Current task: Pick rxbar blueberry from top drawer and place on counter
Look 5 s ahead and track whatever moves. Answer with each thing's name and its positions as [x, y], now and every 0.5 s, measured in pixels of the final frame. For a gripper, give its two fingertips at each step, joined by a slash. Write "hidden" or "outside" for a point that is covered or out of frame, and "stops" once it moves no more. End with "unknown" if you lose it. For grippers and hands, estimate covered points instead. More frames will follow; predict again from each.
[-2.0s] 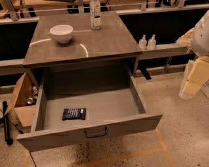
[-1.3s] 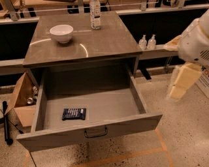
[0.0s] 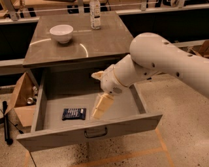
robot gripper: [94, 119]/[92, 76] [93, 116]/[93, 74] [90, 105]/[99, 67] [86, 103]/[96, 68] [82, 107]/[90, 75] [79, 113]/[86, 81] [73, 119]/[80, 87] [71, 123]/[77, 92] [71, 123]/[76, 96] [72, 122]/[75, 101] [73, 121]/[74, 106]

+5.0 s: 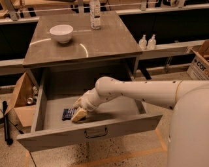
dark blue rxbar snack bar: [74, 114] [74, 115] [73, 116] [75, 110] [79, 93] [82, 76] [84, 62] [81, 53] [80, 46] [78, 41] [79, 40]
robot gripper: [73, 121]/[74, 106] [73, 120]/[74, 107] [73, 120]/[74, 108] [74, 114]/[75, 102] [78, 98]/[79, 85] [81, 81]/[82, 67] [82, 68]/[83, 54] [80, 58]/[81, 46] [79, 51]/[80, 39] [77, 45]/[78, 34] [77, 43]/[80, 31]

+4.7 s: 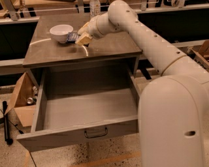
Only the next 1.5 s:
dark blue rxbar snack bar: [78, 39] [80, 41] [80, 43] [80, 45]
robot gripper: [77, 43]/[78, 33] [77, 42]/[80, 30] [81, 47]/[88, 26] [84, 53]/[95, 22]

